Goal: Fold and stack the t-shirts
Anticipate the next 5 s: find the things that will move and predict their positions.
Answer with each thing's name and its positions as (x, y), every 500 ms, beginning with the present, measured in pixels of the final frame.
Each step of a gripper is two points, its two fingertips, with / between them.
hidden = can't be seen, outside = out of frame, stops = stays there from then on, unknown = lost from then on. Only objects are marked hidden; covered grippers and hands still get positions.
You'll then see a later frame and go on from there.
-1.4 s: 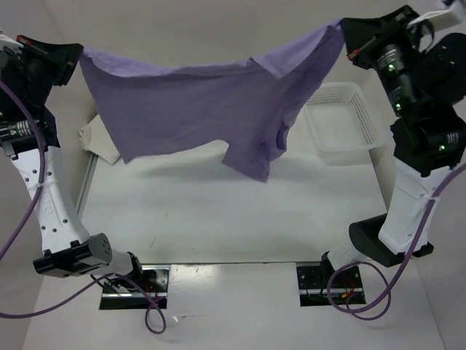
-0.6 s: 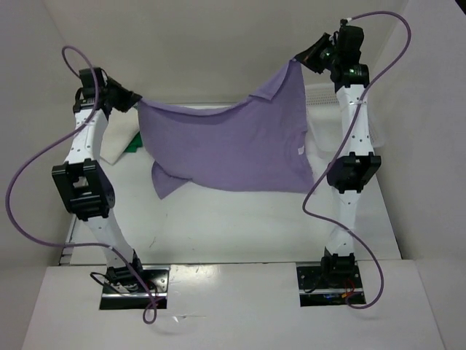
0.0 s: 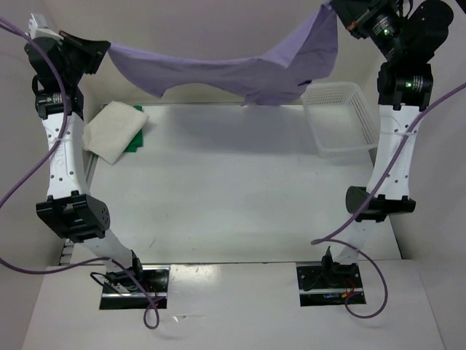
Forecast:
purple t-shirt: (240, 70) (235, 103) (231, 136) (227, 160) (228, 153) (228, 147) stops
robot's left gripper: (109, 42)/(109, 42) (142, 158)/(142, 158) (142, 195)/(142, 195) (142, 189)/(142, 189) (143, 174)/(143, 174) (142, 166)/(142, 166) (144, 159)/(144, 159) (136, 165)/(143, 156) (140, 187)/(141, 186) (145, 184)/(145, 184) (144, 183)/(144, 183)
robot's right gripper: (331, 2)/(331, 2) (288, 171)/(288, 171) (292, 207)/(292, 207) (302, 205)/(302, 205) (295, 153)/(295, 153) (297, 136)/(297, 136) (295, 133)/(295, 133) (296, 129)/(300, 131) (301, 168)/(301, 169) (303, 177)/(308, 181) (306, 178)/(306, 178)

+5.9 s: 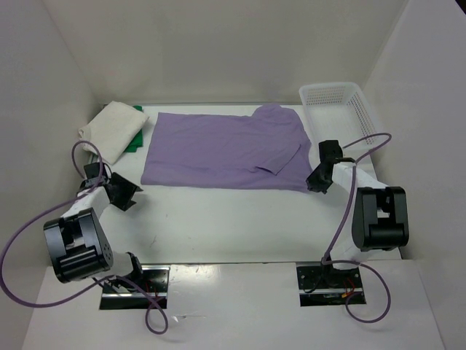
purple t-shirt: (231, 149) (231, 149) (228, 153) (225, 164) (229, 171) stops
robot's left gripper: (134, 201)/(141, 190) (142, 188)/(147, 178) (144, 183)/(144, 183) (135, 204)/(135, 204) (133, 216)/(142, 194) (185, 184)/(186, 183) (193, 198)/(196, 196) (181, 199)/(184, 196) (178, 203)/(181, 200) (177, 201)/(180, 198) (197, 195)/(201, 193)
robot's right gripper: (311, 189)/(311, 189) (307, 190)/(307, 190) (307, 191)/(307, 191) (309, 192)/(309, 192) (308, 193)/(317, 200) (277, 188)/(277, 188) (272, 191)/(277, 194) (271, 192)/(274, 194) (266, 177)/(266, 177) (253, 154)/(258, 158) (255, 196)/(255, 196)

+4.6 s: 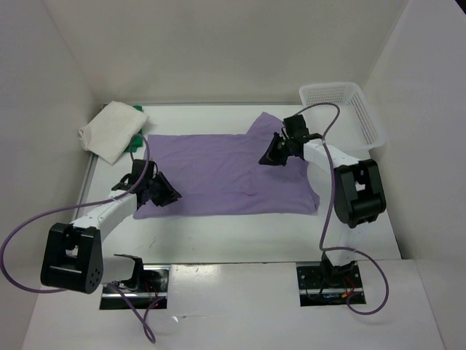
purple t-shirt: (229, 171) (229, 171) (228, 172) (224, 182) stops
robot's left gripper: (177, 198)/(181, 196) (198, 200)/(202, 199) (194, 210)/(197, 209) (180, 217)/(186, 213) (154, 157)/(158, 153) (137, 147)/(144, 142) (139, 151)/(147, 146) (144, 147)/(146, 146) stops
robot's right gripper: (259, 163)/(259, 163) (254, 198)/(254, 198) (255, 205)/(255, 205) (254, 208)/(258, 209) (248, 154)/(248, 154) (251, 136)/(251, 136) (246, 136)/(246, 136) (243, 123)/(249, 125) (257, 119)/(267, 122) (256, 119)/(265, 122) (252, 117)/(261, 120)

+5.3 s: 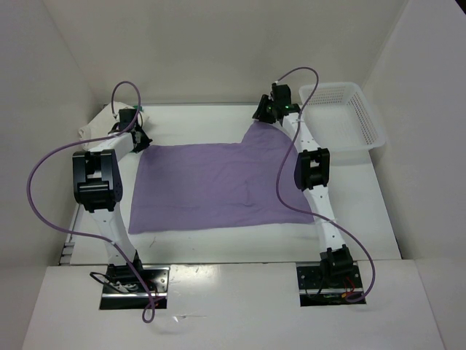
purple t-shirt: (224, 182) (224, 182) (224, 182) (224, 182) (224, 182) (224, 182) (224, 183) (222, 186) (221, 190) (222, 197) (223, 199)
robot's left gripper: (146, 146)/(146, 146) (147, 145)/(147, 145) (147, 145)/(147, 145) (149, 144)/(149, 144) (150, 143)/(150, 143) (151, 143)/(151, 143) (149, 146)/(149, 146) (146, 147)/(146, 147) (137, 150)/(137, 150) (127, 168)/(127, 168) (117, 189)/(130, 177)
robot's right gripper: (252, 119)/(258, 121) (251, 118)/(257, 121) (255, 118)/(264, 120) (256, 121)/(260, 121) (259, 122)/(259, 122) (261, 122)/(261, 122) (270, 113)/(270, 113) (284, 138)/(284, 138) (296, 153)/(296, 153) (304, 171)/(304, 171) (299, 194)/(305, 197)

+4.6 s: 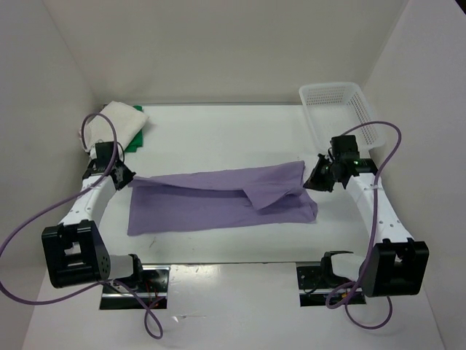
robot's left gripper: (127, 179)/(127, 179) (121, 181)/(131, 172) (165, 179)/(169, 177) (169, 184)/(172, 182) (169, 183)/(173, 181) (169, 169)/(173, 167) (169, 180)/(173, 178) (177, 186)/(181, 184) (176, 199)/(180, 197) (169, 204)/(173, 201) (164, 205)/(168, 202)
robot's right gripper: (304, 185)/(304, 185) (298, 188)/(302, 189) (251, 214)/(259, 213) (254, 217)/(260, 216) (256, 214)/(256, 214) (250, 212)/(260, 211) (300, 180)/(303, 182) (301, 180)/(306, 183) (298, 183)/(298, 183) (299, 168)/(299, 168) (295, 162)/(301, 165)

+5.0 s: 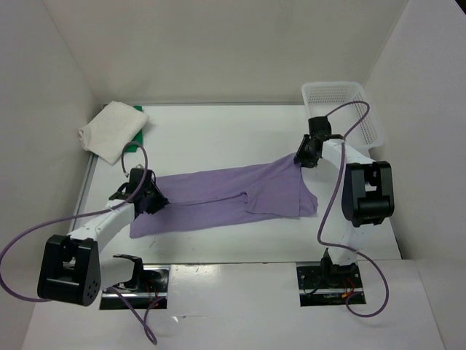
purple t-shirt: (227, 196) (227, 196) (227, 196) (227, 196) (221, 193) (204, 183) (197, 177) (196, 173) (196, 169) stops
robot's left gripper: (164, 205)/(168, 202) (169, 184)/(174, 180) (153, 190)/(157, 185) (147, 186)/(150, 179) (183, 170)/(187, 168) (199, 179)/(203, 177) (194, 179)/(197, 178) (194, 177)/(195, 177) (194, 180)/(197, 178) (183, 167)/(190, 162) (170, 182)/(179, 176)
robot's right gripper: (295, 162)/(300, 165) (271, 182)/(271, 182) (285, 197)/(285, 197) (287, 194)/(288, 195) (274, 177)/(274, 177) (228, 126)/(228, 126) (232, 118)/(232, 118) (271, 163)/(271, 163) (256, 129)/(257, 129) (243, 158)/(243, 158) (208, 195)/(216, 198)

